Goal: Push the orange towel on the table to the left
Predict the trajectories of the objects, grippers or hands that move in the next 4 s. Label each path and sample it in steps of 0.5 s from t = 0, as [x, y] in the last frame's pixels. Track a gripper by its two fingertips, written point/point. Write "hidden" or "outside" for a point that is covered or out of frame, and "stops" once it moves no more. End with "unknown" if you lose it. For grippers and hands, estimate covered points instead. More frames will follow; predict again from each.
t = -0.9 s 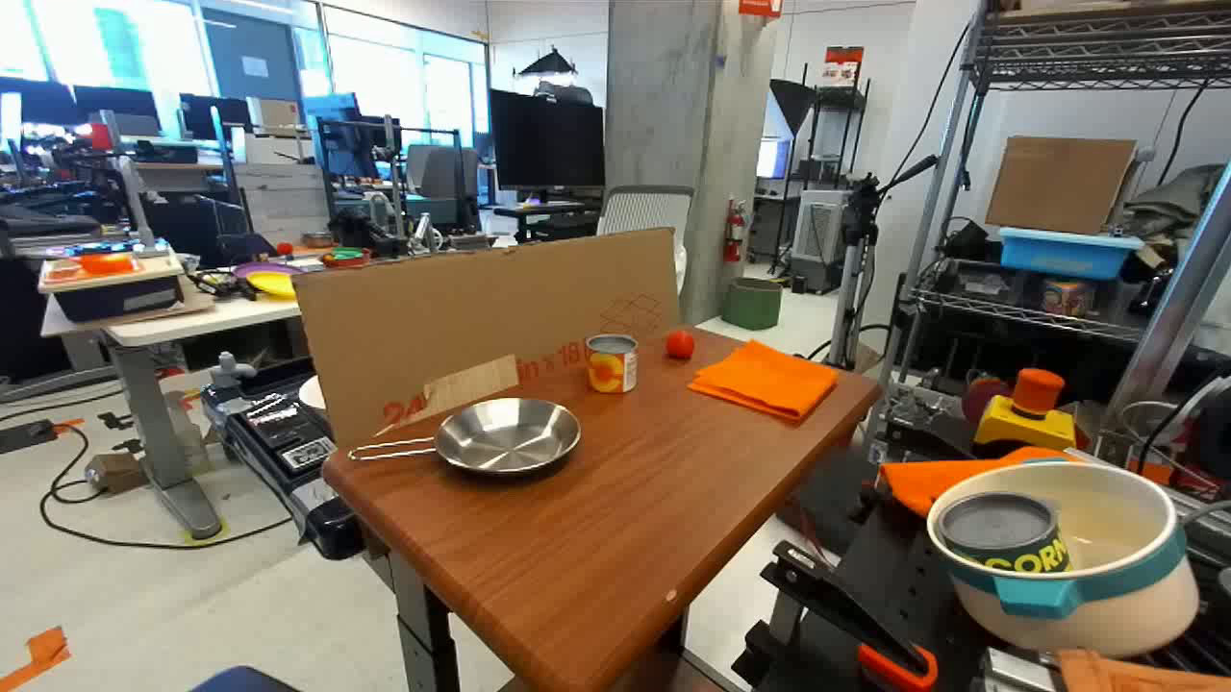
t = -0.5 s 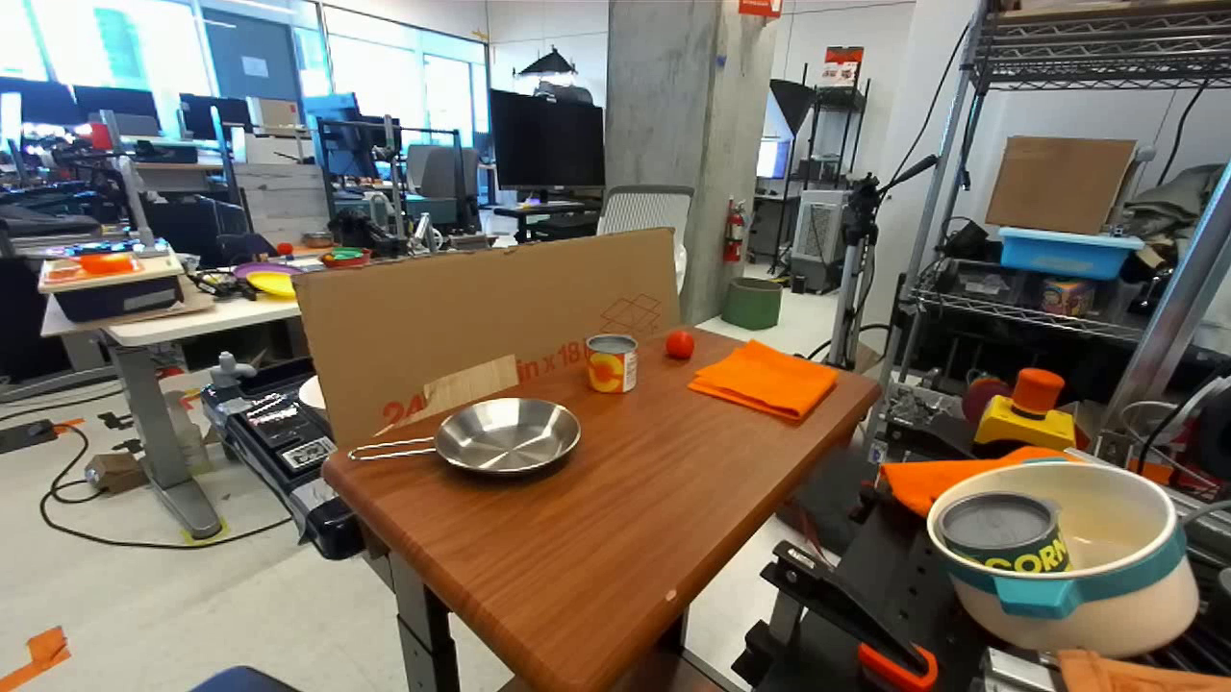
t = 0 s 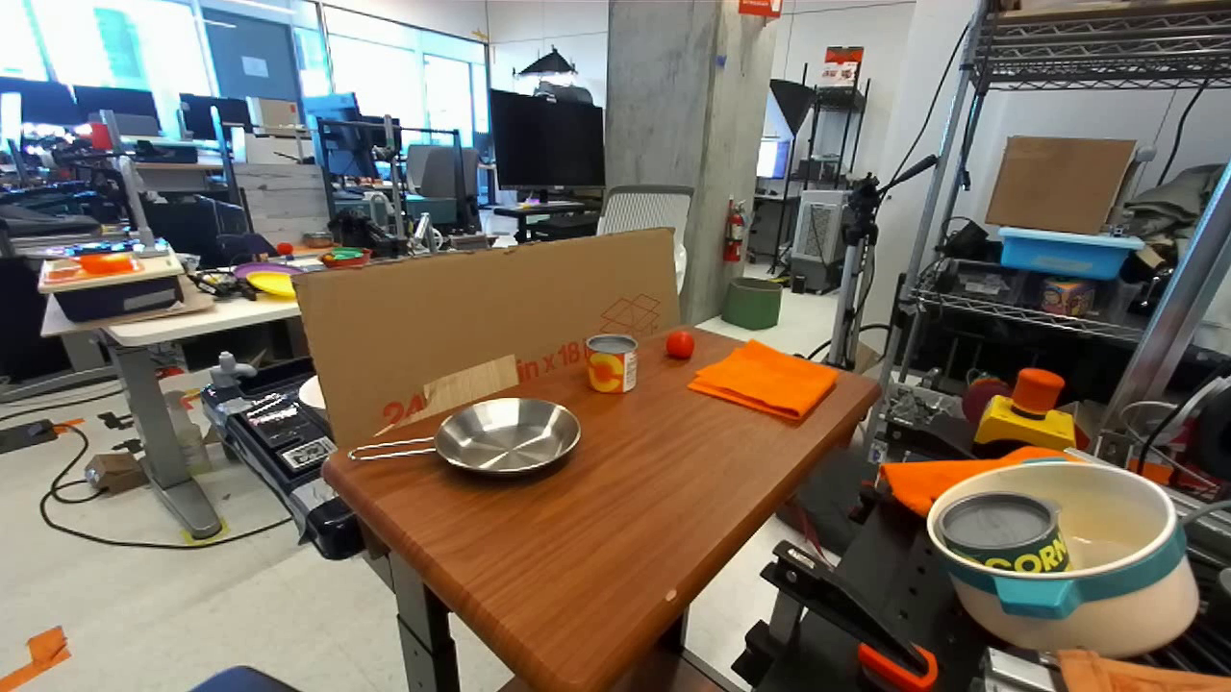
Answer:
folded orange towel: [766, 381] [766, 381] [766, 381] [766, 381] [766, 381] [766, 381] [765, 389] [761, 423] [759, 441]
gripper: outside outside [849, 128]/[811, 130] [818, 216]/[782, 232] [809, 277]/[778, 302] [808, 321]/[780, 350] [809, 366]/[785, 401] [804, 387]/[784, 427] [797, 381]/[776, 423]

